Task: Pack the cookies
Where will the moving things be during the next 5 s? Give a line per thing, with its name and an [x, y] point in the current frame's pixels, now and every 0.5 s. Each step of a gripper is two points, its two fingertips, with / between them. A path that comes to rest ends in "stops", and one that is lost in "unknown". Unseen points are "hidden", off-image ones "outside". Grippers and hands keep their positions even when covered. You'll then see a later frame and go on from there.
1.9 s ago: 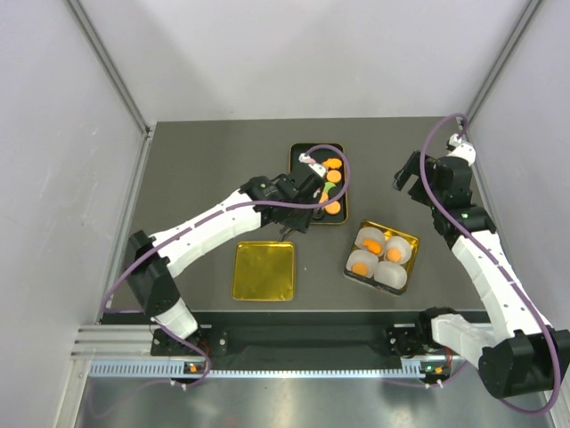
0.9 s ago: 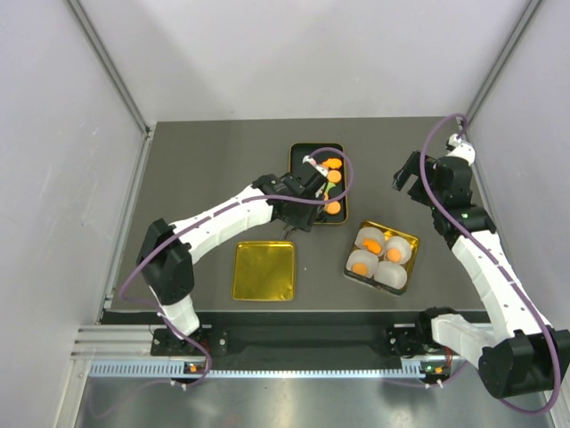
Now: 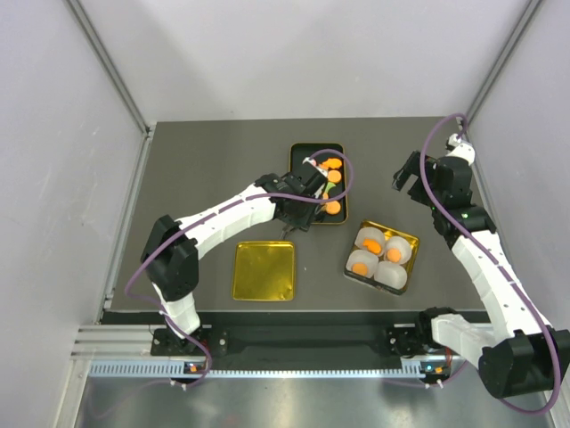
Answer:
metal tongs: [304, 219] [302, 218] [303, 215] [335, 246] [353, 267] [360, 276] [364, 279] [364, 280] [352, 259] [278, 199] [243, 193]
black round cookie: [318, 214] [317, 213] hidden hidden hidden hidden [388, 276] stops
robot's left gripper: [293, 222]/[304, 227] [292, 221]/[302, 226] [292, 217]/[302, 222] [329, 239]/[338, 247] [347, 268]/[356, 276] [354, 275]/[363, 283] [354, 275]/[364, 285] [354, 274]/[365, 286] [351, 267]/[362, 277] [272, 199]/[285, 200] [236, 200]/[251, 198]

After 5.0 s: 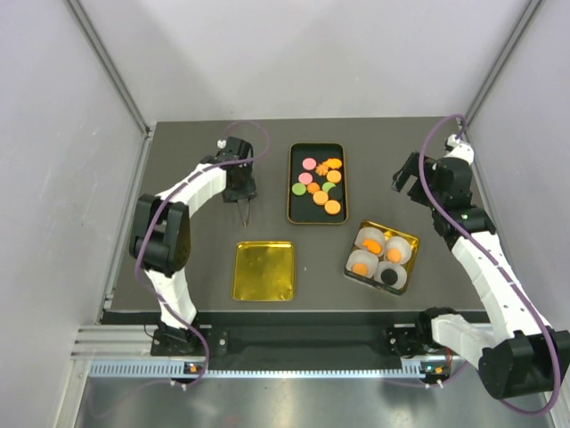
decorated tin lid with gold inside: [264, 270] [264, 270] [264, 270] [264, 270] [264, 270] [264, 270] [272, 262] [273, 249] [278, 227] [289, 226] [296, 226]
robot's left gripper: [236, 200]/[251, 198] [225, 198]/[247, 192] [221, 184]/[246, 177] [221, 219]/[243, 211] [225, 246]/[243, 239] [232, 255]/[245, 250] [241, 257]/[241, 257] [240, 242]/[240, 242] [245, 219]/[245, 219] [253, 214]/[253, 214] [251, 208]/[266, 207]
robot's right gripper: [397, 175]/[427, 188] [395, 176]/[426, 187] [394, 176]/[424, 188] [369, 184]/[398, 189] [360, 189]/[389, 192] [360, 189]/[389, 192] [360, 189]/[389, 192] [347, 193]/[374, 194] [316, 205]/[339, 201] [296, 206]/[316, 202] [299, 201]/[302, 201]

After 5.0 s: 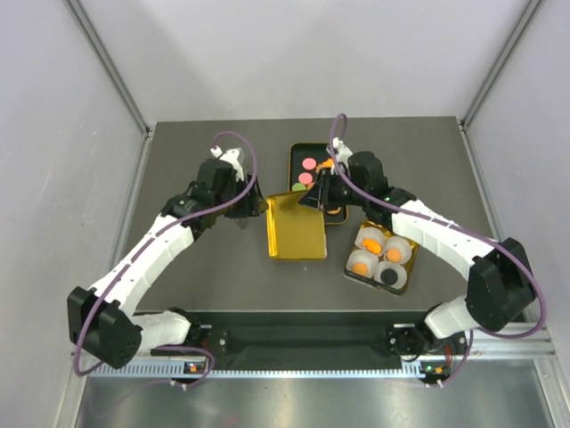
black round cookie: [389, 276] [389, 276] [389, 276] [389, 276] [389, 276] [389, 276] [389, 276] [389, 276] [389, 276] [387, 276] [375, 267]
decorated tin lid with gold inside: [297, 226] [295, 196] [294, 184] [294, 184] [297, 178] [307, 174] [313, 184] [332, 209] [343, 222] [336, 218] [333, 218]
gold tin with paper cups: [381, 258] [381, 258] [381, 258] [381, 258] [381, 258] [381, 258] [381, 258] [381, 258] [381, 258] [378, 258] [369, 249]
robot's left gripper: [249, 207]/[267, 206] [275, 209]/[301, 228] [286, 207]/[304, 229] [292, 191]/[303, 207] [305, 197]/[306, 199] [316, 187]/[318, 191] [319, 189]/[322, 193] [329, 200]/[331, 202] [342, 217]/[344, 217] [328, 206]/[329, 206] [325, 206]/[327, 206]
robot's right gripper: [299, 201]/[302, 201] [302, 167]/[305, 168] [304, 160]/[306, 162] [306, 162]/[307, 164] [308, 158]/[310, 160] [319, 145]/[334, 159] [392, 129]/[414, 143] [399, 213]/[425, 230] [403, 232]/[426, 247] [400, 240]/[415, 248] [401, 240]/[403, 241]

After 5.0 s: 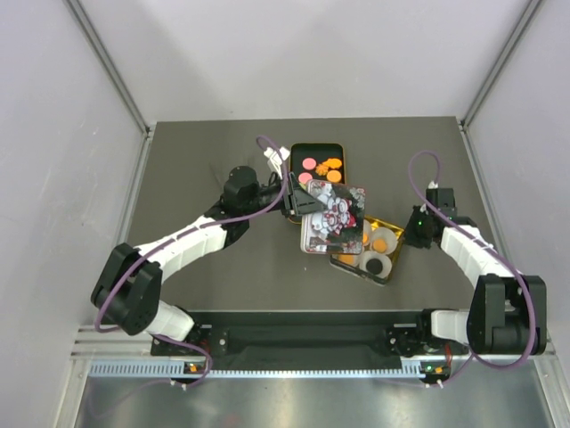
decorated tin lid with gold inside: [333, 218] [334, 223] [336, 228] [338, 231] [350, 238] [359, 242] [360, 246] [360, 247] [359, 246] stops
gold tin with paper cups: [368, 248] [360, 252] [355, 254] stops
robot's left gripper: [325, 206]/[327, 206] [327, 211]/[328, 211] [329, 216]/[330, 215] [331, 218]/[332, 217] [342, 224]/[342, 223] [351, 228]/[352, 226] [354, 231]/[355, 230] [354, 233]/[355, 231] [351, 231]/[352, 229] [349, 230]/[350, 228] [341, 229]/[343, 225]
robot's right gripper: [400, 239]/[402, 240] [391, 237]/[392, 237] [384, 237]/[387, 238] [385, 222]/[401, 226] [383, 215]/[409, 223] [369, 229]/[394, 238] [368, 233]/[392, 242] [369, 234]/[392, 245] [367, 235]/[390, 245] [365, 235]/[386, 245] [364, 238]/[384, 248]

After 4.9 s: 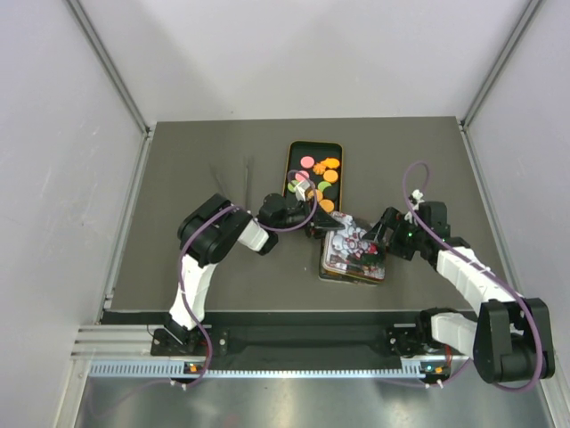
robot's left gripper: [343, 229]/[344, 225] [333, 226]/[334, 222] [325, 228]/[327, 225] [319, 225]/[321, 222] [311, 232]/[317, 227] [315, 241]/[324, 237] [318, 244]/[327, 241] [321, 246]/[329, 244] [322, 248]/[328, 245] [321, 251]/[331, 247] [310, 234]/[325, 232]

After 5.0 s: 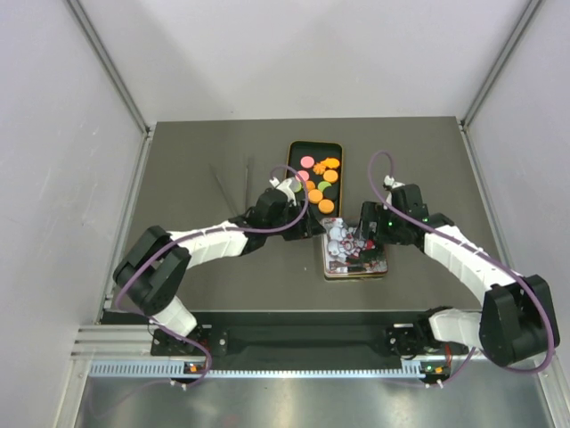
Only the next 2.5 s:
decorated tin lid with gold inside: [354, 246] [357, 246] [358, 244] [359, 244] [364, 251] [365, 253]
gold tin with paper cups: [354, 251] [356, 251] [358, 249] [359, 249] [364, 255] [365, 257]
robot's left gripper: [310, 233]/[325, 230] [315, 227]/[328, 224] [322, 226]/[329, 223] [325, 227]/[330, 225] [328, 235]/[337, 232] [300, 208]/[315, 207]
robot's right gripper: [356, 235]/[384, 238] [358, 231]/[386, 234] [357, 228]/[384, 232] [358, 228]/[384, 232] [370, 218]/[396, 225] [376, 187]/[405, 193]

